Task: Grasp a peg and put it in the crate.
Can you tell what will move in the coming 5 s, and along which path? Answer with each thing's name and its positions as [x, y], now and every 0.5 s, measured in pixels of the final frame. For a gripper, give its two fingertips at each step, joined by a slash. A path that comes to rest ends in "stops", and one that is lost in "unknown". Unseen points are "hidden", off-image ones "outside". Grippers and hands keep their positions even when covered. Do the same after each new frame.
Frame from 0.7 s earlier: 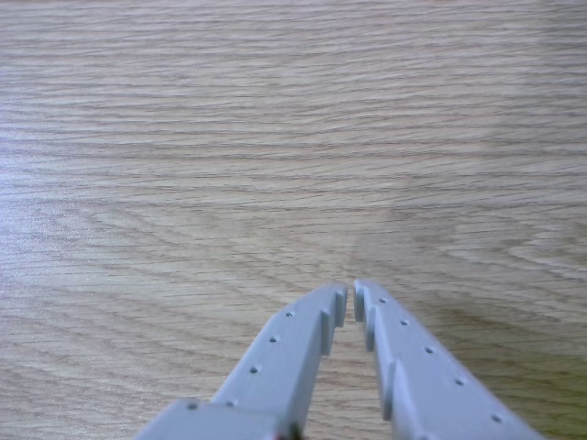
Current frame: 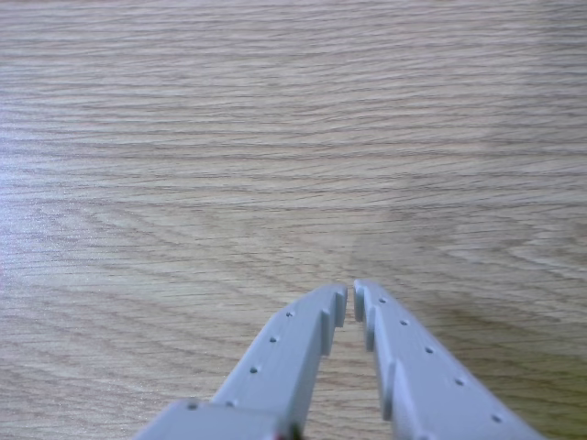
blue clothes peg: hidden hidden hidden hidden hidden [515, 51] [375, 141] [335, 211] [329, 271] [321, 283] [338, 288]
white robot gripper: [343, 286]/[359, 281] [343, 286]/[359, 281] [343, 286]/[359, 281] [343, 286]/[359, 281] [343, 286]/[359, 281] [343, 286]/[358, 282] [342, 287]/[358, 282] [301, 284]/[358, 282] [249, 280]/[359, 282] [273, 282]/[359, 282] [314, 283]/[360, 282]

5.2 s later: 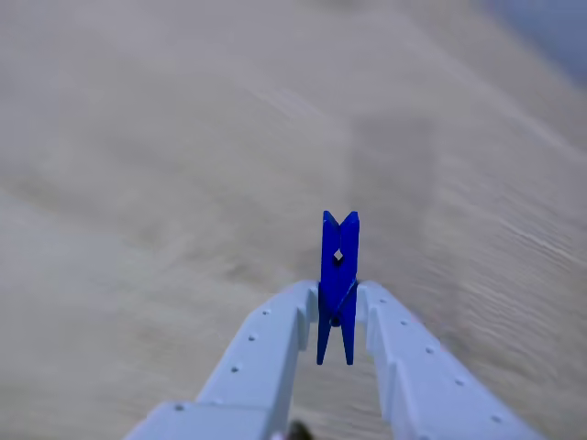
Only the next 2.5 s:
blue clothes peg: [338, 287] [338, 287] [337, 285] [314, 368] [308, 407] [318, 390]
white robot gripper: [314, 282]/[361, 282] [314, 282]/[360, 282] [313, 281]/[359, 280] [249, 280]/[358, 281] [263, 282]/[358, 282] [342, 285]/[358, 282]

